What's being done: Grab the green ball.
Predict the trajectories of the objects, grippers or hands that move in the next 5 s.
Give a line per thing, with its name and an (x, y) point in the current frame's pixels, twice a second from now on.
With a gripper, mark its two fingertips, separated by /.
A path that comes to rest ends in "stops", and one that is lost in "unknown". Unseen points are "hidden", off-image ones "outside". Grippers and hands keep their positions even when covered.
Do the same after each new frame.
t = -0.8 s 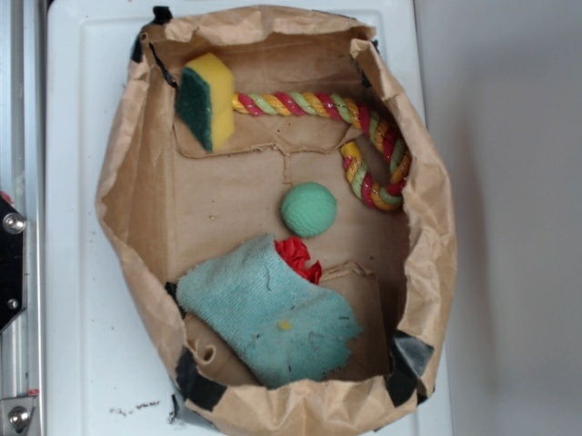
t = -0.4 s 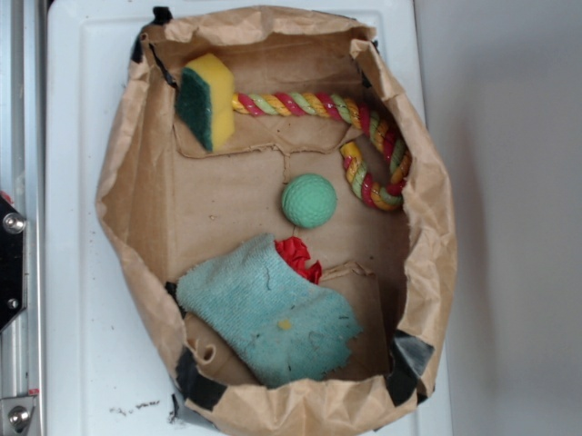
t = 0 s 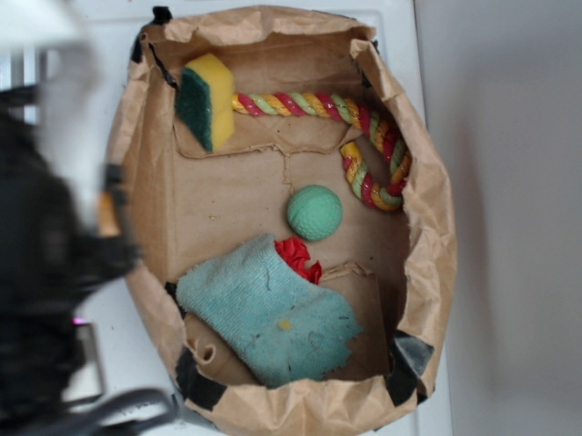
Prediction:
green ball: (314, 213) hidden hidden hidden (319, 214) (319, 203) (313, 191) (317, 186) (316, 180) (314, 175) (313, 169)
black robot gripper: outside (296, 232)/(314, 304) (305, 232)/(333, 298) (316, 233)/(357, 291) (326, 223)/(372, 274) (334, 201)/(375, 249) (334, 197)/(376, 244) (333, 195)/(374, 242) (328, 182)/(369, 228) (323, 170)/(364, 215) (318, 157)/(358, 202)

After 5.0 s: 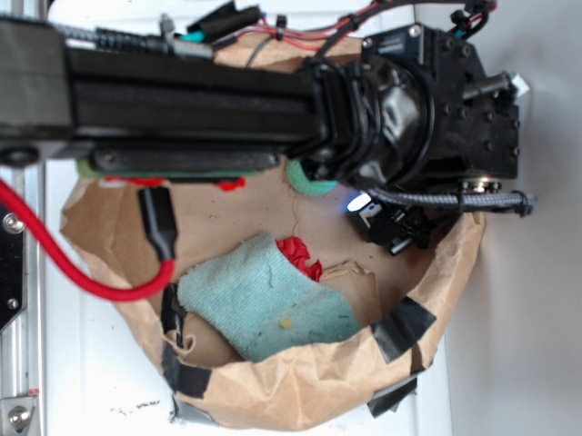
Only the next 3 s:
green ball: (313, 169) (314, 170) (314, 172) (303, 178) (282, 186) (262, 194) (250, 199)
black robot gripper: (318, 157)/(358, 202) (310, 151)/(347, 190) (302, 145)/(336, 178) (288, 148)/(319, 181) (270, 157)/(296, 195) (252, 166)/(274, 208) (241, 171)/(261, 216)

